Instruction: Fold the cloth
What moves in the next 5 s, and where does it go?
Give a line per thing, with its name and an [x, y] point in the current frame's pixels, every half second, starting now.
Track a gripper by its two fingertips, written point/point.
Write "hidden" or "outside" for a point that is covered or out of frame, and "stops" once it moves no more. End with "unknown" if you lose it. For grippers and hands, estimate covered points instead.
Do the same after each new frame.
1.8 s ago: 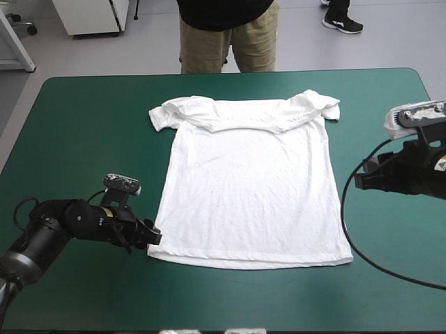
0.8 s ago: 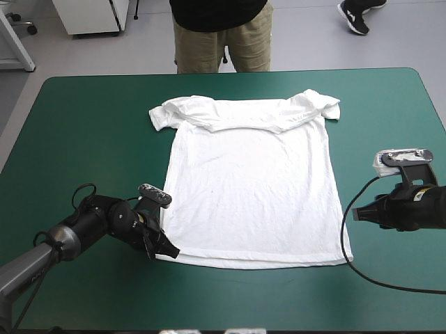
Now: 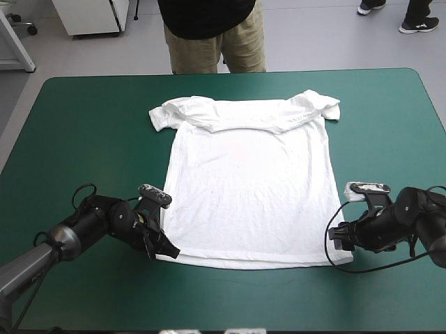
white T-shirt: [249, 185] [248, 164] [248, 143] [250, 123] [240, 144] [228, 102] [222, 55] [222, 87] [226, 133] [228, 169] [230, 183]
left gripper: [161, 250]/[160, 253] [150, 197]/[149, 200] [139, 144]/[138, 147] [102, 67]/[101, 72] [61, 1]/[60, 5] outside [114, 8]/[116, 11] [137, 88]/[137, 91] [144, 182]/[142, 186] [134, 238]/[133, 242] [132, 258]/[131, 261]
right gripper: [337, 232]/[341, 250] [347, 185]/[350, 198] [357, 137]/[358, 146] [364, 101]/[365, 106] [390, 1]/[392, 6] outside [328, 2]/[328, 6] [316, 77]/[316, 80] [316, 173]/[316, 177] [330, 239]/[330, 242] [334, 262]/[335, 266]

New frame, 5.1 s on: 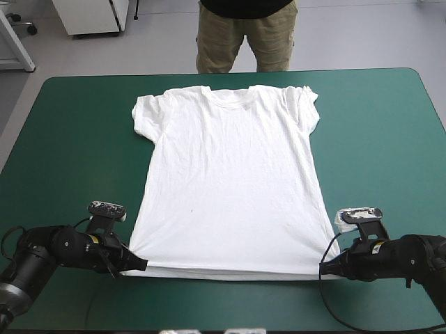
white T-shirt: [230, 185] [230, 189] [230, 189] [230, 189] [230, 189] [230, 189] [231, 185] [235, 156] [242, 147] [236, 159] [227, 146]
left gripper: [132, 260]/[131, 264] [138, 219]/[132, 238] [140, 152]/[137, 166] [148, 150]/[145, 162] [156, 148]/[154, 158] [158, 151]/[156, 156] [157, 141]/[156, 144] [139, 99]/[137, 103] [99, 74]/[98, 79] [91, 71]/[90, 77] [102, 72]/[103, 77]
right gripper: [334, 265]/[335, 269] [335, 233]/[340, 256] [330, 191]/[333, 210] [322, 170]/[326, 189] [315, 150]/[318, 167] [304, 147]/[305, 155] [306, 135]/[306, 138] [331, 99]/[331, 103] [379, 97]/[379, 102] [379, 100]/[380, 106] [352, 89]/[353, 93]

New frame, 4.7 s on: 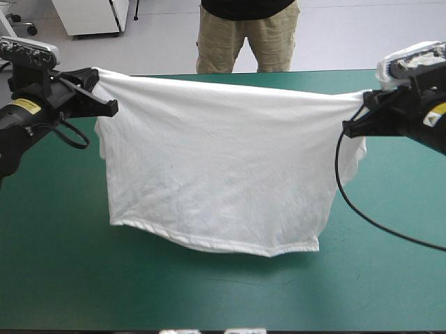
white T-shirt: [230, 161] [225, 136] [220, 110] [226, 130] [232, 161] [234, 184] [235, 192] stops
left gripper: [98, 70]/[97, 76] [106, 73]/[106, 77] [114, 76]/[116, 79] [129, 125]/[130, 129] [137, 190]/[136, 193] [136, 227]/[135, 230] [139, 229]/[134, 242] [146, 199]/[139, 216] [150, 185]/[143, 201] [150, 186]/[142, 203] [148, 189]/[141, 206]
right gripper: [364, 95]/[365, 99] [344, 85]/[344, 89] [323, 76]/[322, 79] [322, 125]/[322, 128] [325, 184]/[325, 187] [326, 221]/[326, 225] [328, 222]/[332, 237] [334, 186]/[339, 204] [335, 170]/[338, 180] [328, 172]/[330, 175] [310, 175]/[311, 179]

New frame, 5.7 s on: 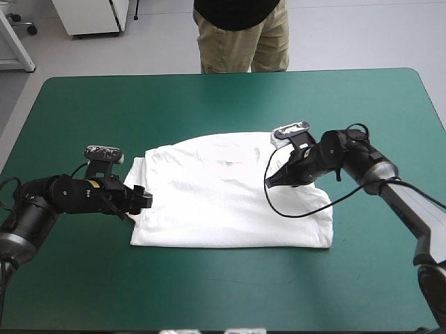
left gripper: [146, 193]/[139, 210] [140, 192]/[134, 209] [117, 171]/[118, 185] [125, 177]/[125, 186] [134, 183]/[133, 187] [155, 181]/[151, 190] [177, 179]/[169, 192] [168, 201]/[160, 217] [149, 226]/[143, 244] [143, 233]/[140, 242] [140, 238]/[139, 241]
right gripper: [284, 180]/[285, 183] [267, 185]/[273, 198] [279, 166]/[286, 182] [280, 166]/[287, 182] [282, 166]/[289, 182] [288, 167]/[294, 184] [293, 168]/[300, 186] [309, 197]/[313, 216] [323, 230]/[325, 249] [331, 237]/[333, 257] [327, 237]/[330, 256]

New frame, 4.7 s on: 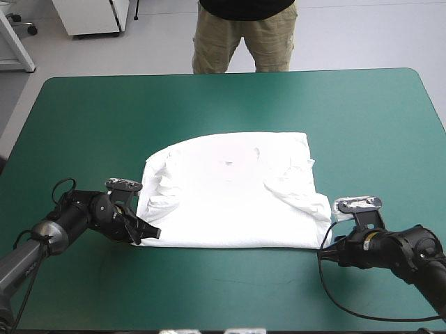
white T-shirt: [232, 193] [232, 193] [233, 195] [233, 191] [233, 185] [234, 181] [234, 178] stops
left gripper: [140, 238]/[139, 241] [140, 238]/[139, 241] [141, 238]/[140, 241] [142, 217]/[140, 221] [142, 192]/[141, 195] [147, 170]/[145, 175] [160, 155]/[154, 161] [203, 143]/[201, 146] [226, 177]/[224, 179] stops
right gripper: [335, 241]/[337, 261] [323, 235]/[327, 254] [321, 246]/[323, 252] [321, 224]/[322, 228] [321, 196]/[322, 199] [319, 170]/[321, 176] [313, 149]/[317, 159] [364, 134]/[365, 137] [362, 153]/[362, 160] [333, 160]/[334, 171] [314, 166]/[316, 175]

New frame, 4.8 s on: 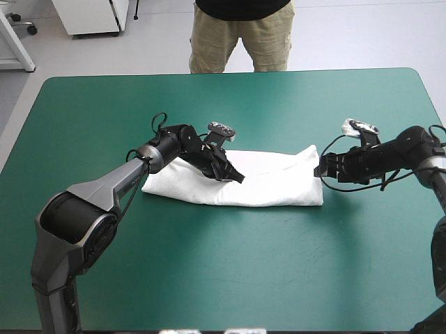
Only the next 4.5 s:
white T-shirt: [234, 177] [232, 176] [230, 175] [215, 175] [197, 175] [180, 177] [179, 177] [179, 177] [185, 176] [212, 168]
left gripper: [226, 177]/[224, 180] [226, 176]/[224, 178] [226, 174]/[224, 176] [180, 156]/[179, 159] [124, 134]/[122, 138] [90, 122]/[88, 126] [90, 122]/[89, 126] [92, 120]/[91, 125] stops
right gripper: [318, 169]/[320, 178] [307, 162]/[308, 169] [296, 155]/[297, 160] [250, 160]/[251, 164] [195, 167]/[197, 171] [143, 173]/[150, 184] [157, 155]/[166, 168] [226, 170]/[229, 180] [222, 169]/[223, 174] [247, 154]/[247, 158]

